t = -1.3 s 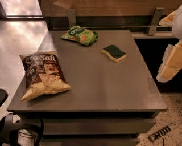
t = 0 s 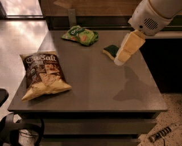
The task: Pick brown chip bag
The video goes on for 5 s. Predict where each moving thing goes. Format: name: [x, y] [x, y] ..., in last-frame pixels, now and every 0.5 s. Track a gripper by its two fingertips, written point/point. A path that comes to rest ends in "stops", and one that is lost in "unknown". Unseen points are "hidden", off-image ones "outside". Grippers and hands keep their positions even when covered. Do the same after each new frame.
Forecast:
brown chip bag: [44, 75] [44, 75] [44, 75] [44, 75] [44, 75] [44, 75] [44, 75] [44, 75] [44, 76] [45, 74] [46, 72]
robot gripper: [117, 63]/[129, 22] [89, 55]/[108, 22] [74, 53]/[97, 25] [68, 53]/[92, 28] [60, 54]/[86, 36] [46, 60]/[80, 42] [36, 67]/[74, 50] [29, 74]/[68, 58] [30, 80]/[68, 63] [34, 79]/[66, 64] [38, 77]/[63, 65]

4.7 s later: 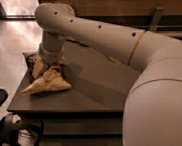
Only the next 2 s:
brown chip bag: [46, 73] [46, 71] [46, 70] [47, 68] [48, 62]
robot gripper: [36, 79]/[65, 65] [39, 76]/[62, 65] [42, 73]/[59, 66] [42, 71]/[59, 64] [44, 64]/[59, 57]

